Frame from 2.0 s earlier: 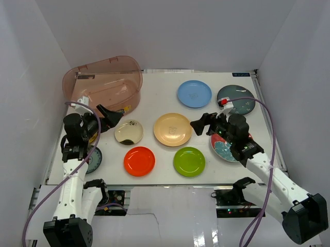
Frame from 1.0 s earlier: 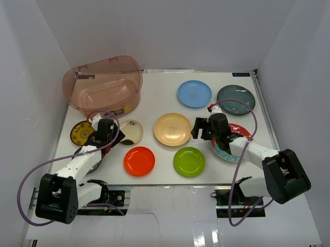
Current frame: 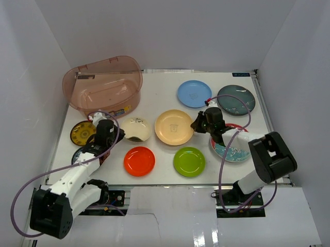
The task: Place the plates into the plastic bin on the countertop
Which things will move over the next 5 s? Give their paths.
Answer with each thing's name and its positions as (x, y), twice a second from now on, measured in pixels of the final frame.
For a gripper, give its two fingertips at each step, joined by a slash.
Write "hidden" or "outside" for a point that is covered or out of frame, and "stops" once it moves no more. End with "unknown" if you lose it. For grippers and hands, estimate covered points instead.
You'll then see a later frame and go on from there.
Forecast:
small cream plate: (136, 130) (129, 105) (109, 107) (111, 107) (112, 107) (112, 107) (112, 107) (112, 107) (112, 107) (112, 107) hidden
tan yellow plate: (174, 127) (168, 105) (144, 85) (128, 92) (117, 94) stops
orange plate: (139, 161) (139, 161) (139, 161) (139, 161) (139, 161) (144, 159) (149, 128) (119, 90) (111, 88) (114, 92) (114, 92)
lime green plate: (189, 162) (189, 162) (189, 162) (189, 162) (189, 162) (189, 162) (189, 162) (185, 161) (172, 133) (145, 97) (120, 92)
robot's left gripper: (122, 130)/(122, 130) (105, 86)/(105, 86) (94, 102)/(104, 92) (109, 143)/(118, 135) (120, 164)/(132, 157) (130, 163)/(130, 163) (135, 142)/(135, 142) (112, 88)/(112, 88) (98, 97)/(104, 91) (97, 97)/(109, 88) (113, 122)/(126, 117)
robot's right gripper: (192, 125)/(192, 125) (197, 114)/(197, 114) (161, 78)/(161, 78) (131, 79)/(132, 79) (149, 95)/(151, 94) (185, 152)/(198, 147) (197, 162)/(208, 162) (197, 158)/(197, 158) (190, 134)/(190, 134) (157, 89)/(157, 89) (128, 78)/(128, 78)

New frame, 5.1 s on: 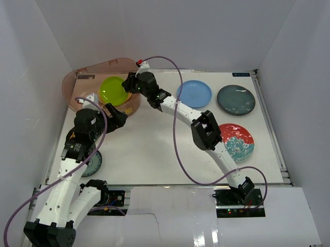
translucent pink plastic bin: (103, 91) (103, 91) (103, 91) (103, 91) (103, 91) (103, 91) (103, 91) (103, 91) (103, 93) (100, 97) (100, 97)
lime green plate: (114, 91) (113, 105) (109, 107) (109, 107) (109, 107) (109, 107) (109, 107) (109, 107) (106, 107) hidden hidden
red and teal floral plate: (233, 143) (233, 143) (233, 143) (232, 143) (218, 149) (205, 155) (195, 127) (141, 78) (107, 100) (112, 101) (112, 102)
dark teal plate: (236, 100) (236, 100) (236, 100) (236, 100) (235, 99) (235, 98) (233, 106) (225, 103) (176, 83) (121, 77) (114, 96)
small yellow patterned plate: (82, 136) (82, 136) (82, 136) (82, 136) (82, 136) (82, 136) (82, 136) (82, 136) (81, 137) (76, 141) (76, 141)
robot's left gripper: (113, 120)/(126, 115) (138, 123)/(150, 120) (188, 139)/(201, 139) (208, 137)/(219, 136) (215, 140)/(215, 140) (187, 150)/(187, 150) (177, 127)/(177, 127) (108, 79)/(108, 79) (94, 105)/(94, 105) (91, 112)/(99, 99) (87, 90)/(96, 80)
robot's right gripper: (123, 83)/(128, 82) (170, 76)/(170, 76) (243, 102)/(254, 112) (247, 108)/(253, 118) (243, 111)/(246, 120) (238, 110)/(239, 112) (238, 118)/(238, 118) (235, 117)/(235, 117) (191, 86)/(191, 86) (138, 79)/(138, 79) (124, 90)/(129, 91)

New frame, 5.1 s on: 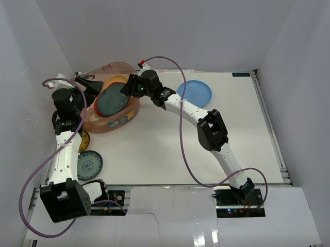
translucent pink plastic bin: (100, 97) (100, 97) (100, 97) (100, 97) (100, 97) (100, 97) (101, 98) (110, 98) (124, 97) stops
tan yellow plate: (117, 88) (119, 92) (121, 94) (121, 94) (121, 94) (121, 94) (121, 95) (128, 96) (141, 96) stops
orange plate: (115, 93) (118, 96) (119, 98) (119, 98) (119, 98) (119, 98) (119, 98) (127, 99) (140, 98) stops
red and teal floral plate: (112, 102) (107, 105) (105, 107) (105, 107) (105, 107) (105, 107) (106, 108) (113, 108) (126, 108) stops
dark teal plate: (113, 99) (105, 104) (101, 108) (101, 108) (101, 108) (101, 108) (101, 108) (109, 109) (122, 108) stops
light blue plate: (194, 94) (194, 94) (193, 95) (179, 92) (123, 89) (99, 108) (98, 109) (106, 110) (119, 109) stops
robot's left gripper: (93, 93)/(102, 82) (111, 103)/(120, 97) (107, 109)/(117, 104) (100, 111)/(112, 105) (95, 97)/(107, 91) (96, 101)/(108, 95) (100, 108)/(112, 101) (102, 111)/(114, 104) (82, 134)/(90, 121) (65, 154)/(68, 141) (65, 157)/(68, 146)
robot's right gripper: (121, 91)/(128, 91) (164, 88)/(174, 89) (205, 100)/(211, 102) (200, 89)/(200, 89) (132, 76)/(132, 76) (133, 86)/(148, 81) (136, 84)/(148, 81) (153, 81)/(154, 81) (164, 79)/(176, 78) (144, 136)/(150, 129) (133, 156)/(139, 151)

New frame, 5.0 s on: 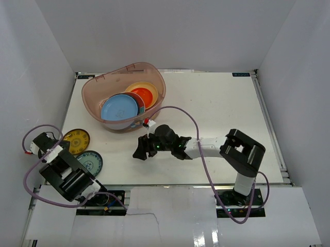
translucent pink plastic bin: (124, 97) (124, 97) (124, 97) (124, 97) (132, 93) (151, 88) (158, 86) stops
tan yellow plate: (141, 96) (141, 96) (141, 96) (141, 96) (150, 93) (168, 90) (175, 89) stops
orange plate: (140, 98) (140, 98) (140, 98) (140, 98) (149, 96) (166, 93) (172, 92) stops
red and teal floral plate: (126, 108) (126, 108) (126, 108) (126, 108) (132, 103) (146, 96) (152, 93) stops
dark teal plate: (122, 108) (122, 108) (122, 108) (122, 108) (128, 102) (142, 95) (147, 92) stops
light blue plate: (119, 109) (119, 109) (119, 109) (119, 109) (125, 103) (139, 95) (145, 92) stops
small yellow patterned plate: (76, 141) (80, 136) (83, 129) (77, 119) (83, 102) (96, 84) (123, 81) (143, 87) hidden hidden hidden
small blue patterned plate: (88, 165) (88, 165) (88, 165) (96, 170) (132, 165) (152, 145) (163, 118) (170, 90) (155, 87) (142, 94) (142, 94)
robot's left gripper: (65, 157)/(68, 146) (69, 144)/(69, 144) (76, 140)/(76, 140) (72, 131)/(72, 131) (73, 114)/(73, 114) (101, 97)/(101, 97) (95, 80)/(95, 80) (134, 91)/(135, 91) (123, 81)/(136, 75) (114, 96)/(129, 94) (114, 101)/(128, 101)
robot's right gripper: (133, 156)/(139, 151) (111, 156)/(120, 154) (98, 159)/(104, 158) (103, 161)/(103, 161) (148, 155)/(148, 155) (170, 131)/(170, 131) (174, 121)/(174, 121) (189, 84)/(189, 84) (167, 73)/(167, 73) (152, 80)/(165, 78) (214, 106)/(230, 101)

